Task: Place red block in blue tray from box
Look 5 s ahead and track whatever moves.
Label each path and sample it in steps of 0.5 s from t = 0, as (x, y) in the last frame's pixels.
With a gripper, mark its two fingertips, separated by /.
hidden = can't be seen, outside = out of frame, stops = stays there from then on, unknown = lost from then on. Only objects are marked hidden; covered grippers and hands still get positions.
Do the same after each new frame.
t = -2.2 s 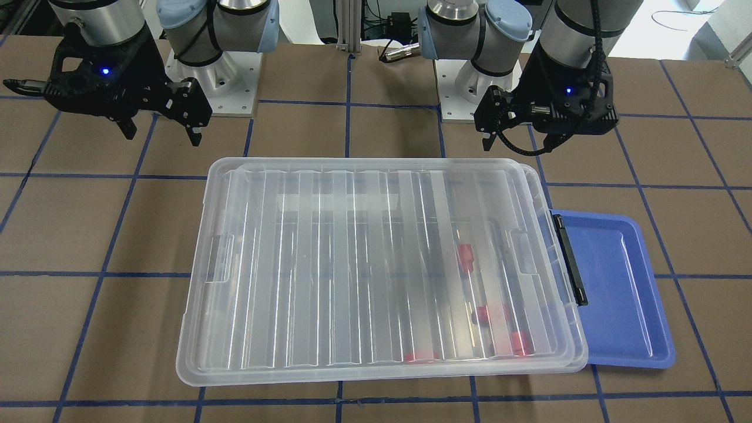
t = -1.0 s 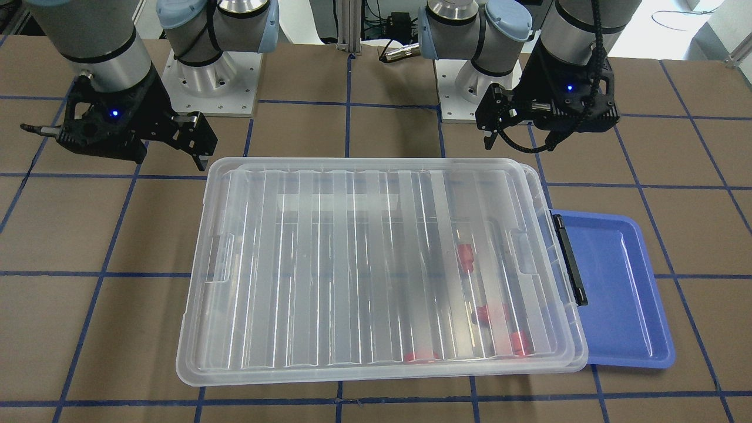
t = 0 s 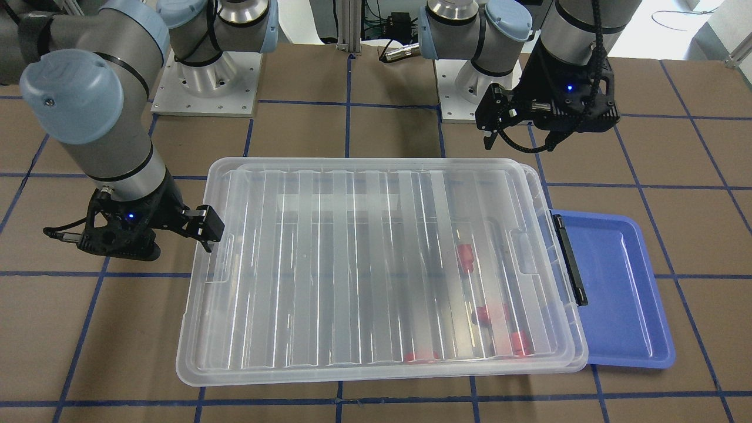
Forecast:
clear plastic box lid: (378, 268) (364, 268) (349, 269) (334, 269) (302, 269) (286, 269) (271, 269) (260, 269) (253, 268) stops
robot's left gripper: (545, 148)/(489, 147) (544, 149)/(488, 148) (545, 149)/(489, 147) (546, 149)/(490, 147) (546, 149)/(490, 148) (545, 150)/(490, 148) (544, 156)/(488, 155) (543, 164)/(488, 163) (536, 172)/(483, 171) (524, 200)/(474, 200) (509, 218)/(464, 220)
robot's right gripper: (209, 250)/(156, 244) (204, 254)/(151, 247) (192, 257)/(139, 248) (168, 259)/(116, 250) (135, 259)/(81, 251) (115, 258)/(59, 251) (103, 257)/(46, 251) (88, 255)/(30, 250) (79, 253)/(20, 249) (72, 247)/(11, 244) (71, 205)/(7, 200)

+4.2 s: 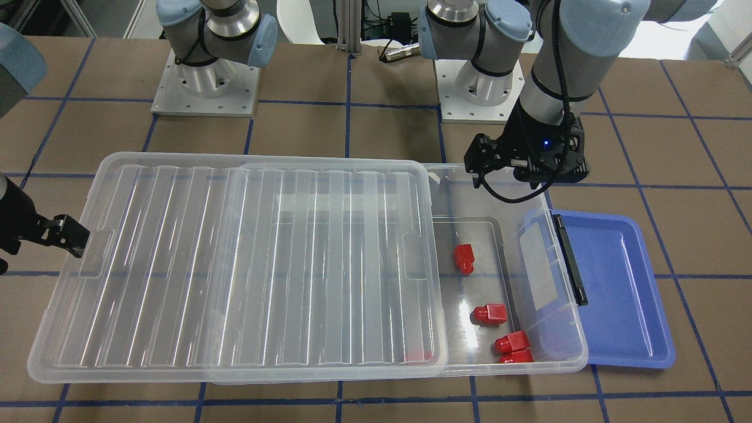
red block: (465, 257) (465, 257) (465, 257) (465, 257) (466, 258) (469, 259) (471, 261) (521, 263) (572, 266) (619, 268) (625, 273)
robot's left gripper: (529, 184)/(478, 183) (516, 210)/(469, 212) (503, 225)/(459, 228) (491, 242)/(450, 245) (476, 251)/(438, 253) (469, 255)/(446, 256) (473, 257)/(458, 257) (502, 257)/(485, 258) (563, 260)/(544, 259) (622, 261)/(604, 259) (623, 264)/(608, 262)
robot's right gripper: (77, 252)/(18, 248) (67, 229)/(3, 225) (98, 187)/(34, 181) (158, 183)/(96, 174) (162, 187)/(101, 179) (157, 191)/(95, 182) (157, 190)/(96, 181) (157, 191)/(97, 181) (108, 202)/(48, 190) (50, 220)/outside (43, 232)/outside

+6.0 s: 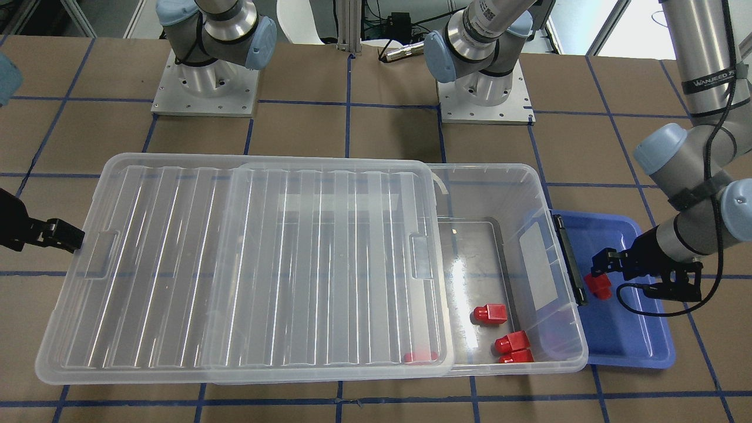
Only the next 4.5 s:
clear plastic box lid: (255, 269) (283, 269) (311, 269) (339, 269) (363, 269) (371, 269) (377, 269) stops
robot's left gripper: (619, 276)/(594, 274) (653, 271)/(614, 266) (647, 243)/(593, 239) (582, 204)/(525, 200) (556, 188)/(498, 185) (560, 181)/(502, 179) (560, 177)/(503, 175) (557, 171)/(500, 169) (551, 168)/(495, 166) (550, 168)/(495, 165)
robot's right gripper: (76, 248)/(21, 244) (102, 251)/(47, 246) (133, 252)/(79, 245) (162, 253)/(109, 243) (187, 252)/(134, 241) (196, 251)/(144, 241) (184, 232)/(129, 221) (177, 191)/(123, 176) (196, 169)/(137, 160) (200, 158)/(140, 152)

